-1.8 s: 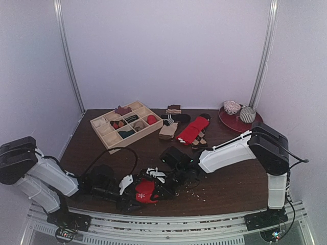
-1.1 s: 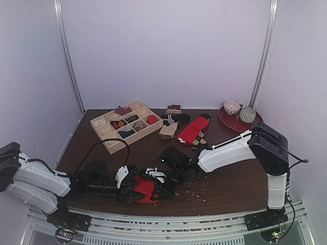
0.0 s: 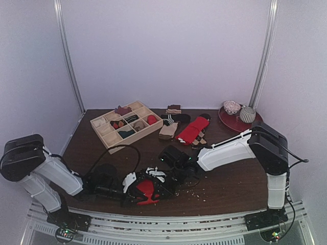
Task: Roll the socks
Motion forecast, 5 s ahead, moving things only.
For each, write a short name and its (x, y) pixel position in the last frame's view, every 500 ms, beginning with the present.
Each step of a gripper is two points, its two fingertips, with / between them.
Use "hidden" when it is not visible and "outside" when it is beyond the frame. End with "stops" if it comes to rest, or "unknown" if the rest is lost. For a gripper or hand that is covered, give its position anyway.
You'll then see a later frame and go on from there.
left gripper: (148, 199)/(144, 194) (149, 198)/(147, 194) (150, 197)/(147, 194) (149, 197)/(147, 194) (148, 197)/(145, 194) (147, 199)/(144, 195) (147, 199)/(144, 196) (148, 199)/(145, 195) (148, 199)/(146, 195) (146, 197)/(144, 193) (141, 191)/(139, 184)
right gripper: (152, 199)/(155, 200) (158, 195)/(163, 197) (152, 178)/(158, 181) (148, 178)/(154, 182) (150, 180)/(156, 186) (157, 181)/(164, 186) (158, 187)/(163, 192) (156, 195)/(158, 203) (153, 195)/(155, 202) (149, 193)/(150, 200) (148, 194)/(148, 200)

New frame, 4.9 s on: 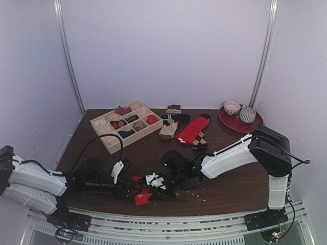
left gripper: (142, 191)/(139, 184) (140, 190)/(139, 184) (140, 190)/(140, 185) (140, 188)/(139, 184) (136, 190)/(131, 182) (140, 199)/(132, 188) (142, 203)/(137, 193) (144, 201)/(140, 195) (146, 200)/(143, 196) stops
right gripper: (148, 193)/(148, 200) (149, 194)/(149, 200) (145, 194)/(146, 200) (145, 199)/(147, 202) (145, 201)/(149, 202) (146, 200)/(149, 201) (146, 200)/(149, 201) (149, 199)/(152, 200) (158, 195)/(161, 201) (157, 195)/(160, 202) (151, 195)/(152, 201)

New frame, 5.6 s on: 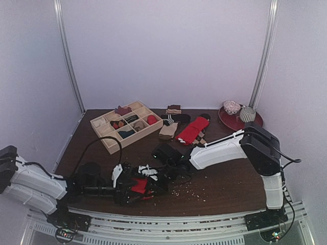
red snowflake sock: (143, 188) (144, 187) (146, 187) (151, 186) (151, 186) (150, 187) (146, 186) (143, 185) (146, 185) (149, 186) (151, 187)
left gripper: (143, 196)/(138, 183) (141, 202)/(136, 189) (146, 198)/(142, 185) (152, 194)/(148, 188) (152, 193)/(149, 189) (151, 193)/(148, 190) (146, 192)/(143, 188) (138, 194)/(134, 186) (141, 192)/(134, 184) (147, 191)/(141, 185) (149, 191)/(146, 185)
right gripper: (144, 194)/(148, 196) (147, 192)/(149, 194) (149, 192)/(152, 193) (156, 191)/(162, 193) (157, 191)/(162, 195) (156, 191)/(160, 197) (148, 188)/(151, 193) (146, 188)/(149, 190) (148, 189)/(151, 190) (151, 190)/(154, 191) (154, 189)/(159, 191)

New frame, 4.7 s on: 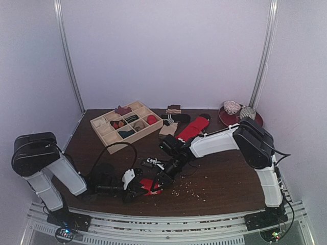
left gripper: (148, 191)/(144, 185) (150, 190)/(148, 185) (152, 188)/(150, 185) (152, 188)/(150, 185) (148, 189)/(145, 185) (143, 188)/(135, 185) (147, 187)/(139, 180) (148, 186)/(139, 180) (132, 161)/(123, 165) (138, 172)/(130, 172) (145, 184)/(137, 179)
right gripper: (151, 190)/(154, 191) (157, 188)/(163, 190) (160, 186)/(167, 190) (155, 187)/(159, 192) (153, 185)/(155, 190) (152, 182)/(152, 187) (151, 185)/(154, 186) stops

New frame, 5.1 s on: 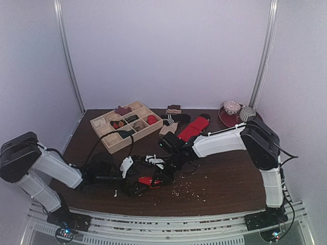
red snowflake sock: (149, 182) (149, 182) (150, 182) (150, 182) (151, 185) (154, 189) (154, 189) (154, 189) (154, 189) (154, 189) (157, 189)
left gripper: (147, 187)/(139, 181) (147, 188)/(140, 181) (147, 189)/(140, 181) (146, 189)/(140, 180) (145, 190)/(142, 182) (145, 192)/(145, 186) (149, 196)/(144, 187) (151, 197)/(144, 188) (152, 196)/(144, 187) (154, 195)/(146, 188) (156, 193)/(152, 189)
right gripper: (151, 185)/(154, 186) (151, 185)/(155, 186) (152, 185)/(155, 186) (152, 185)/(155, 186) (153, 187)/(156, 188) (155, 191)/(158, 192) (155, 191)/(158, 192) (155, 191)/(158, 192) (155, 191)/(158, 192) (155, 191)/(158, 192) (158, 191)/(161, 191)

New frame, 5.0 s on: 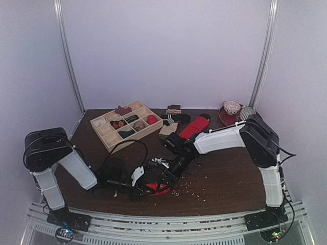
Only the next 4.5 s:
red snowflake sock: (157, 189) (150, 167) (119, 125) (102, 118) (101, 122) (103, 121) (111, 122) (113, 139) (122, 141) (134, 148)
wooden divided tray: (127, 126) (127, 126) (127, 126) (127, 126) (127, 126) (127, 126) (127, 126) (127, 126) (131, 127) (134, 134)
left gripper: (156, 193)/(152, 189) (150, 170)/(148, 166) (118, 130)/(119, 125) (101, 122)/(103, 118) (100, 126)/(101, 122) (102, 124)/(103, 121) (110, 125)/(111, 121) (113, 144)/(113, 138) (121, 146)/(122, 140) (133, 155)/(134, 149)
right gripper: (158, 191)/(161, 191) (172, 155)/(176, 158) (181, 155)/(184, 157) (184, 155)/(187, 158) (183, 158)/(186, 160) (181, 148)/(184, 150) (177, 139)/(180, 142) (180, 139)/(183, 142) (183, 141)/(186, 144) (185, 146)/(188, 149)

